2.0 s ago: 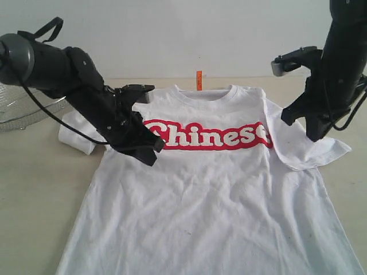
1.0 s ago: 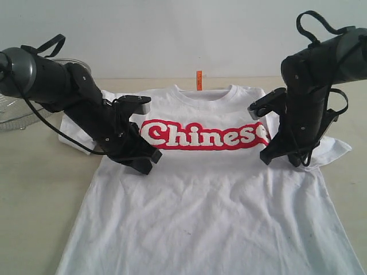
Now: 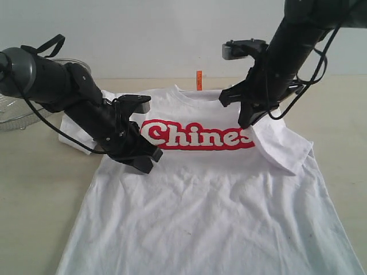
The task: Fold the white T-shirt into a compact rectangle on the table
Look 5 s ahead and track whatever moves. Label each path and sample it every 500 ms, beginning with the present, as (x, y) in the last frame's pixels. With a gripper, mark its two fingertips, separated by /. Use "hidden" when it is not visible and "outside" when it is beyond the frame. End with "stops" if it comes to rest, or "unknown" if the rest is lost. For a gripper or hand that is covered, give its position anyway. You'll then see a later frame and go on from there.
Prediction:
robot's left gripper: (150, 169)/(151, 170) (149, 167)/(151, 167) (148, 141)/(150, 141) (86, 143)/(88, 144) (49, 135)/(50, 135) (54, 137)/(58, 133) (57, 143)/(73, 128) (75, 132)/(77, 131) (122, 122)/(123, 122) (160, 135)/(162, 136) (164, 124)/(184, 130)
robot's right gripper: (242, 125)/(243, 125) (221, 150)/(246, 144) (250, 118)/(254, 117) (252, 145)/(253, 145) (252, 147)/(253, 147) stops

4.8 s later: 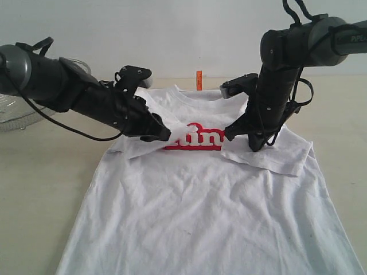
white T-shirt: (209, 192) (209, 192) (209, 192) (209, 192) (209, 192) (209, 192) (209, 192) (209, 192) (208, 192) (196, 179) (196, 167)
robot's left gripper: (158, 131)/(171, 137) (145, 123)/(148, 125) (148, 162)/(149, 163) (114, 178)/(116, 179) (77, 238)/(79, 239) (72, 250)/(74, 250) (85, 243)/(87, 244) (88, 241)/(90, 242) (87, 228)/(89, 229) stops
robot's right gripper: (252, 149)/(254, 148) (258, 154)/(258, 154) (267, 118)/(267, 118) (319, 114)/(319, 114) outside outside outside outside outside (305, 168)/(306, 168) (279, 110)/(279, 110)

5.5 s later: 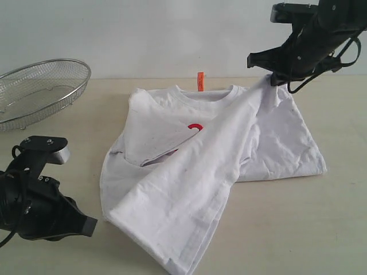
white T-shirt: (201, 156) (203, 152) (205, 151) (205, 151) (207, 150) (213, 143) (213, 139) (213, 136) (212, 135) stops
robot's left gripper: (87, 225)/(89, 226) (88, 233)/(90, 234) (97, 230)/(99, 230) (145, 225)/(154, 225) (157, 222)/(172, 220) (192, 190)/(194, 189) (178, 139)/(180, 138) (156, 90)/(157, 89) (148, 102)/(158, 100) (140, 75)/(160, 73) (145, 100)/(147, 100)
robot's right gripper: (274, 82)/(274, 82) (284, 89)/(284, 89) (281, 84)/(299, 85) (273, 88)/(308, 90) (274, 78)/(310, 80) (275, 81)/(311, 82) (277, 87)/(313, 86) (277, 88)/(314, 88) (275, 97)/(310, 94) (274, 78)/(297, 74) (276, 75)/(298, 72)

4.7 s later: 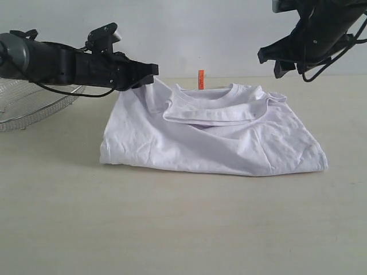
white T-shirt: (211, 133) (212, 134) (212, 134) (212, 135) (212, 135) (210, 140) (201, 168) (191, 200) stops
robot's left gripper: (151, 79)/(154, 78) (145, 111)/(151, 113) (112, 101)/(130, 105) (122, 127)/(123, 128) (137, 152)/(139, 152) (128, 169)/(130, 170) (102, 212)/(104, 212) (91, 223)/(93, 224) (119, 207)/(120, 207) (134, 176)/(136, 176) (120, 130)/(122, 131)
robot's right gripper: (276, 74)/(297, 71) (274, 75)/(300, 71) (273, 83)/(306, 77) (286, 104)/(287, 104) (276, 146)/(277, 146) (284, 166)/(284, 166) (295, 202)/(295, 202) (310, 219)/(310, 219) (278, 208)/(278, 208) (277, 212)/(277, 212) (277, 212)/(277, 212)

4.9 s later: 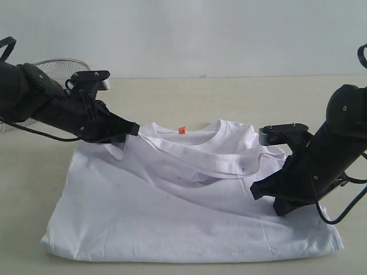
robot's left gripper: (123, 138)/(125, 139) (119, 117)/(121, 117) (133, 163)/(135, 164) (102, 129)/(104, 129) (120, 153)/(121, 154) (131, 183)/(133, 184) (131, 184)/(133, 185) (132, 184)/(134, 185) (162, 159)/(164, 159) (171, 132)/(172, 132) (135, 93)/(137, 93)
robot's right gripper: (277, 212)/(277, 212) (277, 212)/(277, 212) (277, 212)/(277, 212) (277, 211)/(277, 211) (274, 211)/(274, 211) (228, 184)/(228, 184) (210, 145)/(211, 145) (241, 112)/(242, 112) (249, 176)/(250, 176) (257, 205)/(257, 205) (266, 178)/(266, 178)

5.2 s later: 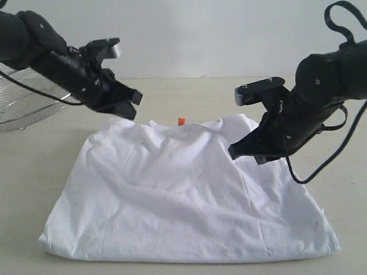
white T-shirt: (188, 195) (188, 194) (189, 190) (187, 188) (187, 188) (187, 188) (185, 190) (188, 188) (195, 186) (193, 189) (186, 194)
robot's left gripper: (132, 117)/(133, 117) (112, 143)/(113, 144) (99, 141)/(101, 141) (99, 108)/(101, 108) (95, 155)/(96, 155) (93, 182)/(95, 182) (94, 183)/(96, 183) (126, 208)/(128, 208) (131, 214)/(133, 214) (131, 214)/(133, 214) (123, 174)/(125, 175)
robot's right gripper: (258, 161)/(258, 161) (245, 153)/(245, 153) (280, 144)/(280, 144) (318, 124)/(319, 124) (326, 146)/(327, 147) (281, 175)/(304, 186) (261, 188)/(263, 188) (322, 186)/(323, 186) (249, 134)/(250, 134) (184, 145)/(185, 145) (185, 177)/(187, 177)

